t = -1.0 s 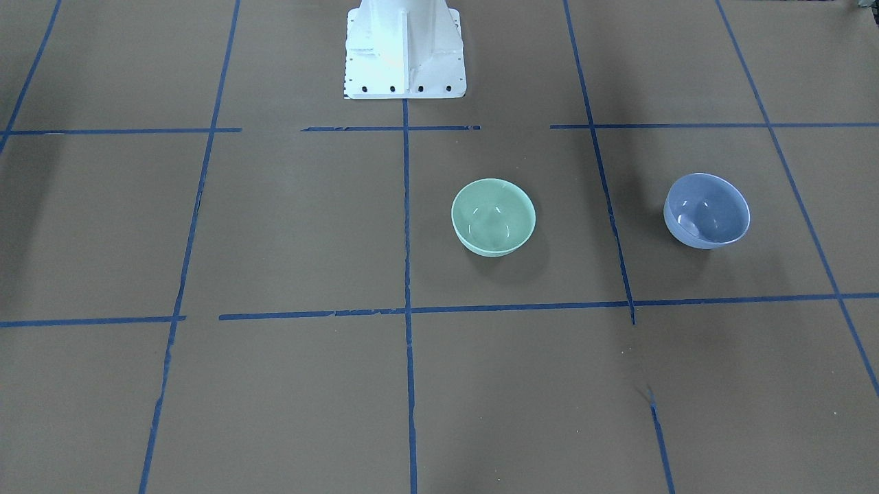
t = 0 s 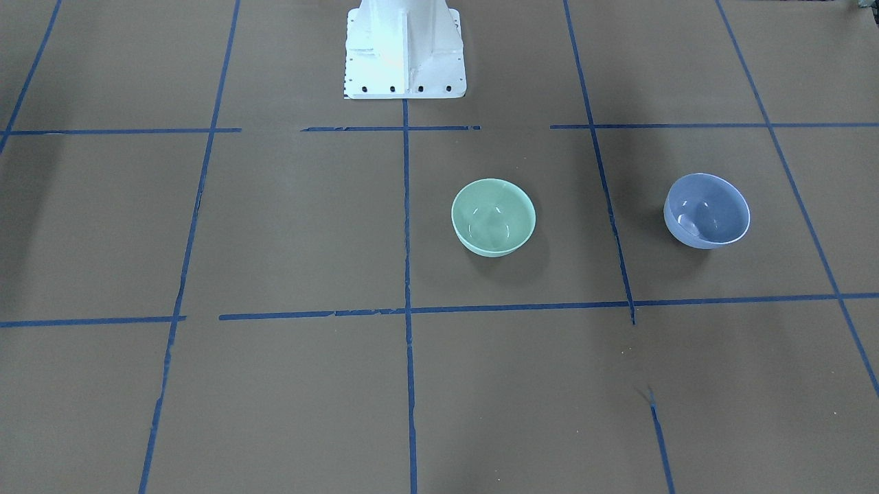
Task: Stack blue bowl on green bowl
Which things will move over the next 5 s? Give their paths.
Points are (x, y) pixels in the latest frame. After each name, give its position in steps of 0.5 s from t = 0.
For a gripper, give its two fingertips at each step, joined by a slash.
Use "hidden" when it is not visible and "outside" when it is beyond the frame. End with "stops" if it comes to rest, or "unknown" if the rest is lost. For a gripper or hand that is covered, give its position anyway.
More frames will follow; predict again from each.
blue bowl: (706, 211) (706, 211) (706, 211) (705, 210) (701, 203) (694, 196) (628, 200) (562, 204) (496, 207) stops
robot's left gripper: outside outside/(830, 195) (797, 212)/(752, 217) (759, 218)/(729, 220) (747, 214)/(745, 214) (728, 193)/(726, 194) (615, 190)/(613, 191) (540, 189)/(538, 190) (527, 191)/(525, 192) (529, 186)/(519, 191) (589, 179)/(547, 192)

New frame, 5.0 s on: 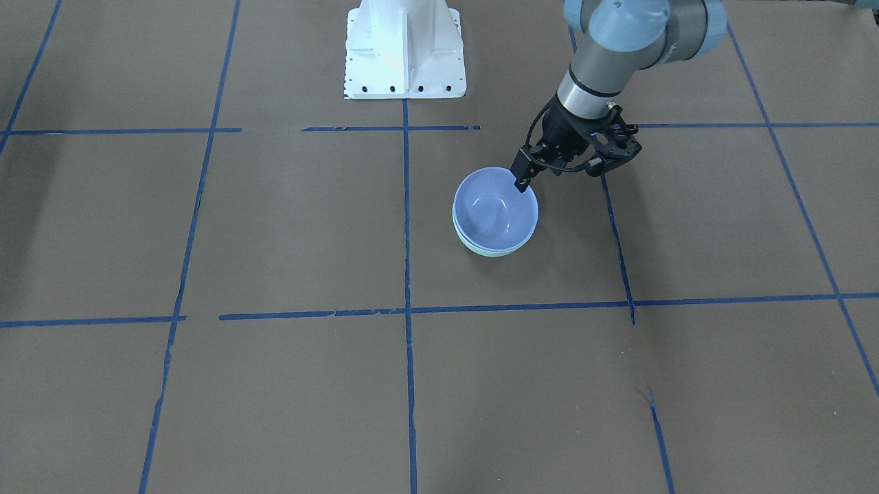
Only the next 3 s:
robot's left gripper: (580, 178)/(540, 191) (740, 190)/(688, 192) outside/(860, 153) outside stops

